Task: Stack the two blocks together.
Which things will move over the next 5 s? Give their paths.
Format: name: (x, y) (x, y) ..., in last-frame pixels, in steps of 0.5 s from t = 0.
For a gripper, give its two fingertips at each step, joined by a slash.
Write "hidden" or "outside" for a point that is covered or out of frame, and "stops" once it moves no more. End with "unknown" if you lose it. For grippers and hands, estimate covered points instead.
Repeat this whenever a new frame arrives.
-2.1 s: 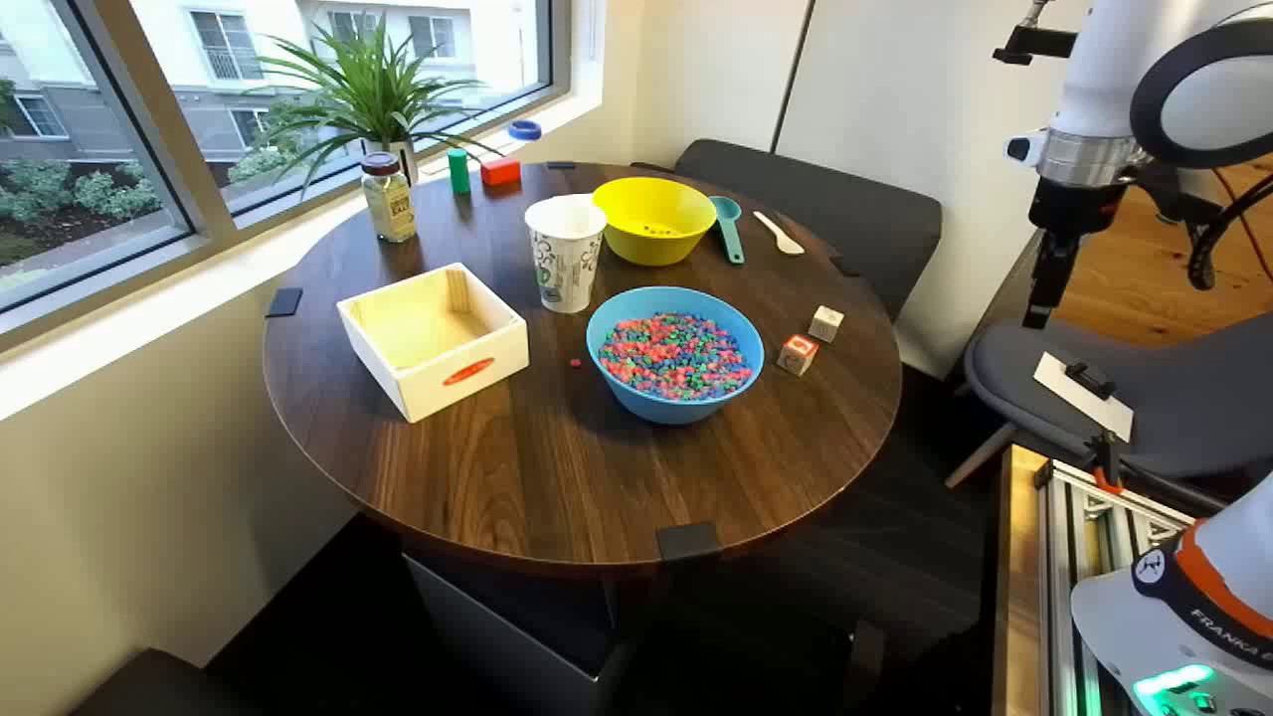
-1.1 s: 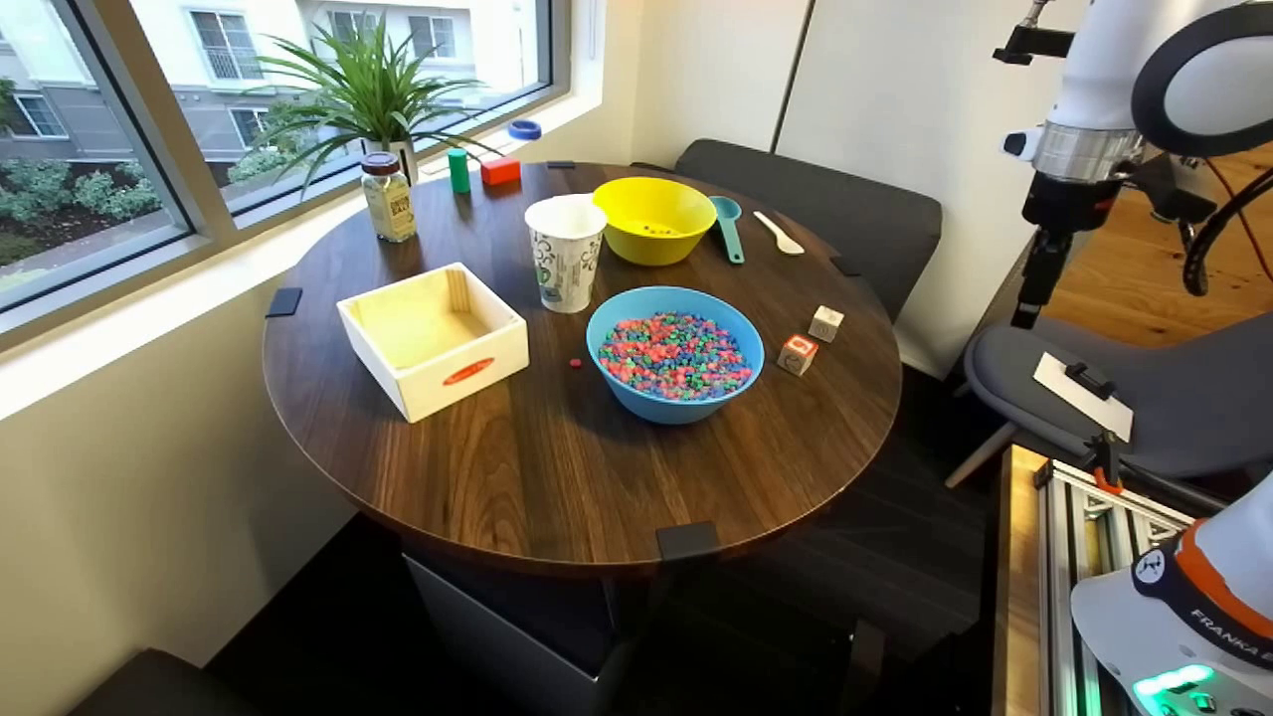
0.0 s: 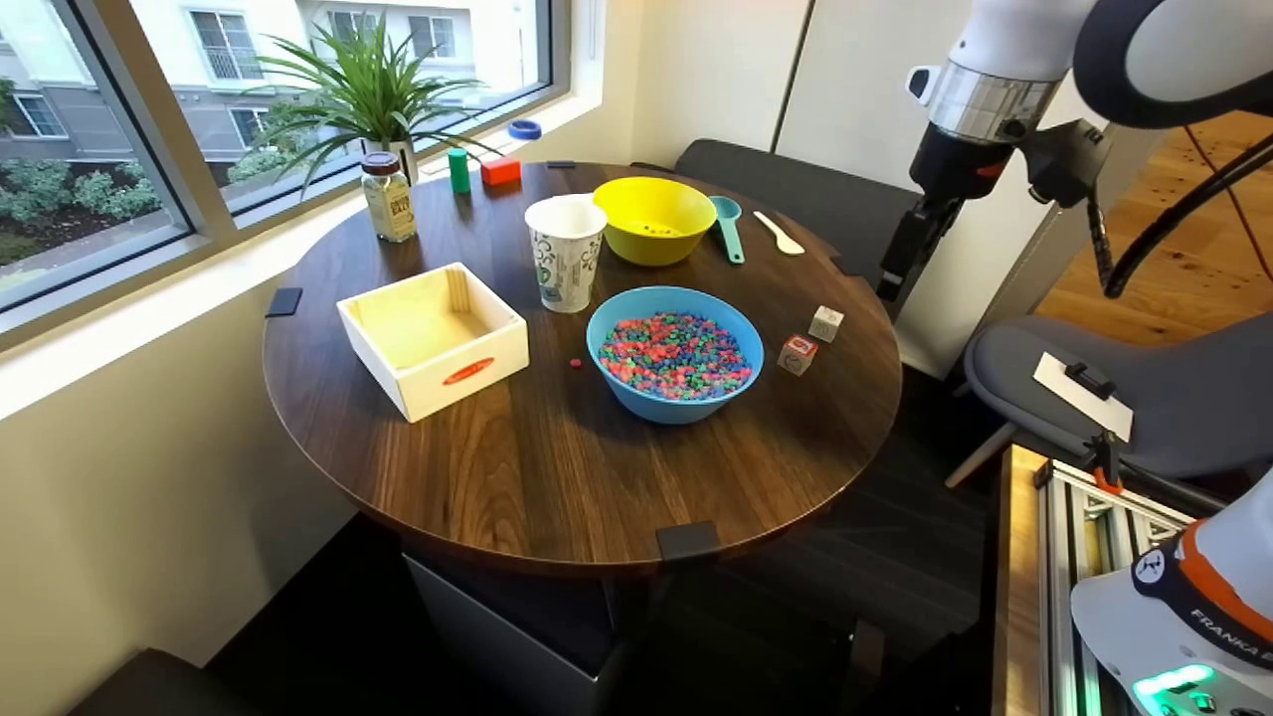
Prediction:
wooden block with red face: (798, 354) (798, 354) (798, 354) (798, 354) (798, 353) (808, 343) (837, 314) (854, 297) (847, 294) (836, 304) (831, 306)
gripper: (915, 262)/(887, 296) (875, 285)/(850, 322) (837, 303)/(810, 339) (814, 320)/(788, 351) (798, 336)/(787, 349) (799, 329)/(788, 342) (835, 297)/(826, 310) (852, 280)/(843, 293) (844, 277)/(836, 290) (833, 285)/(825, 299) (830, 289)/(822, 302)

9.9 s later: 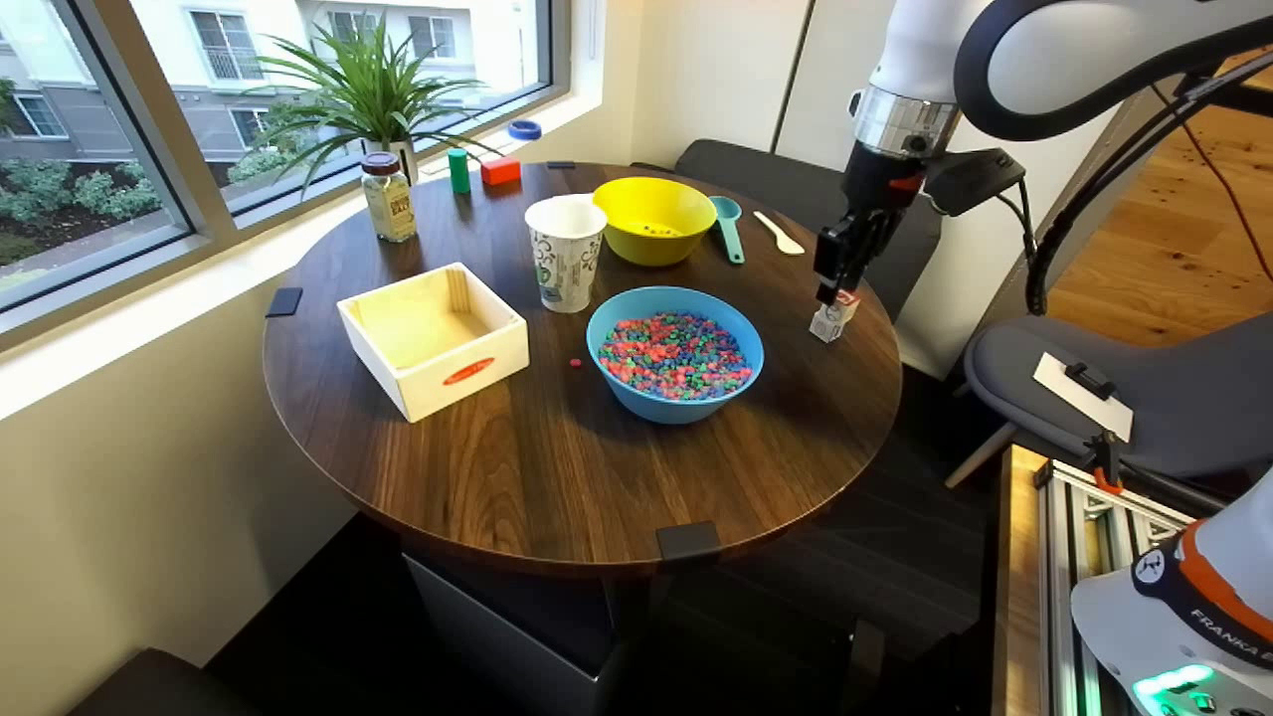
gripper: (845, 289)/(826, 301) (860, 276)/(821, 298) (886, 280)/(851, 296) (873, 283)/(838, 297) (863, 290)/(829, 300) (859, 297)/(824, 303) (861, 299)/(825, 302) (856, 297)/(819, 300) (844, 312)/(826, 314) (844, 311)/(830, 313) (867, 296)/(851, 301)

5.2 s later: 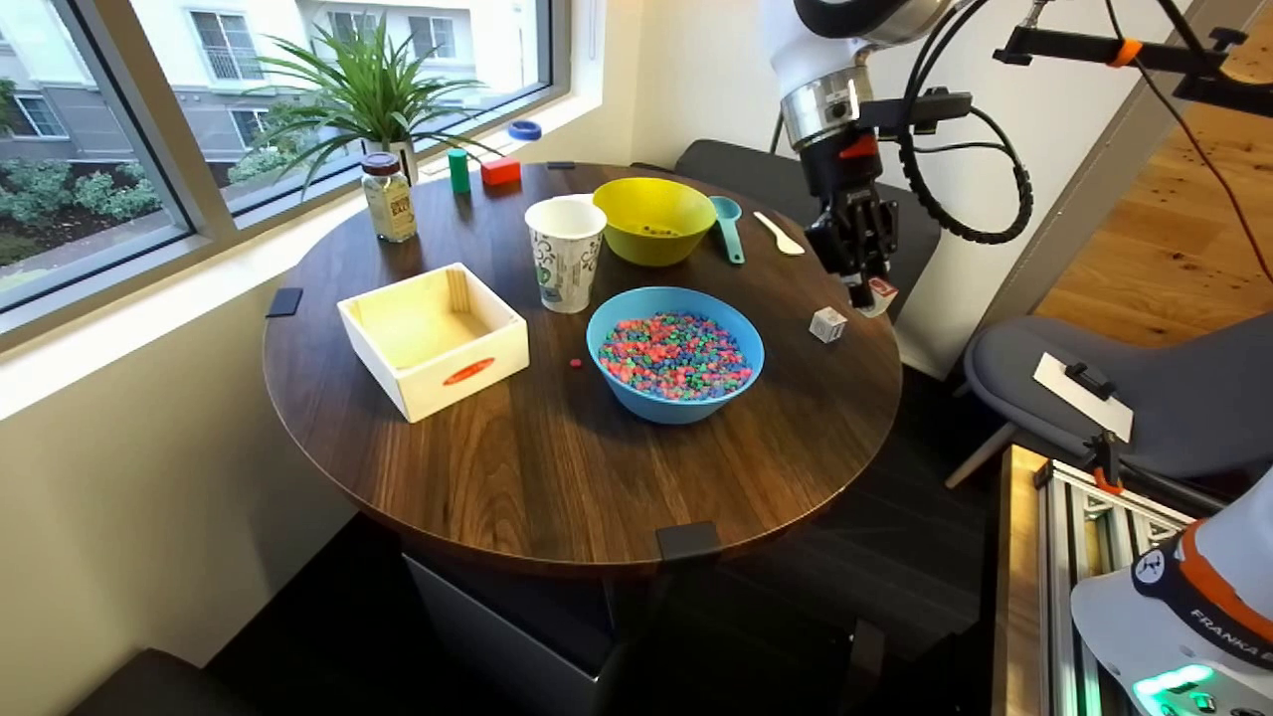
wooden block with red face: (875, 298) (875, 313) (882, 320) (879, 313) (872, 306) (855, 305) (848, 304) stops
gripper: (882, 297)/(866, 305) (881, 312)/(866, 325) (886, 314)/(871, 328) (888, 305)/(873, 319) (873, 298)/(857, 312) (857, 298)/(840, 311) (852, 298)/(834, 310) (851, 299)/(833, 310) stops

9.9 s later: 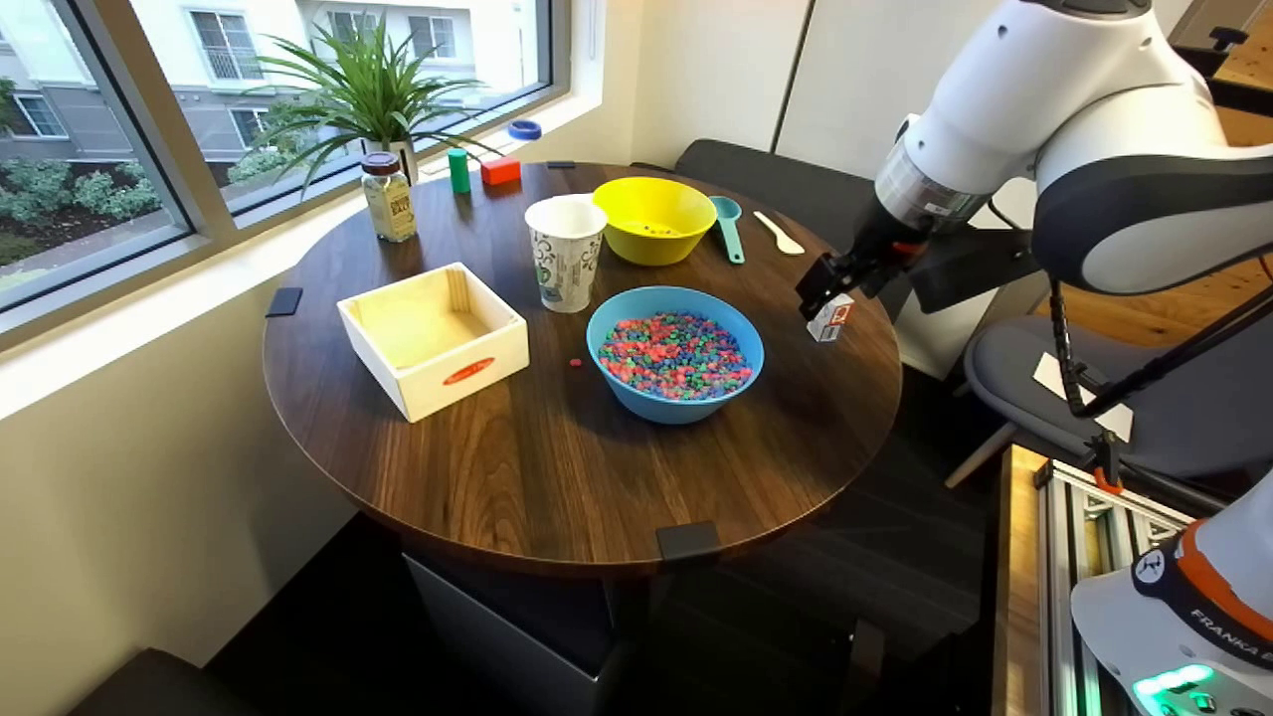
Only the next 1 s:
gripper: (862, 292)/(807, 314) (874, 263)/(814, 278) (910, 238)/(845, 242)

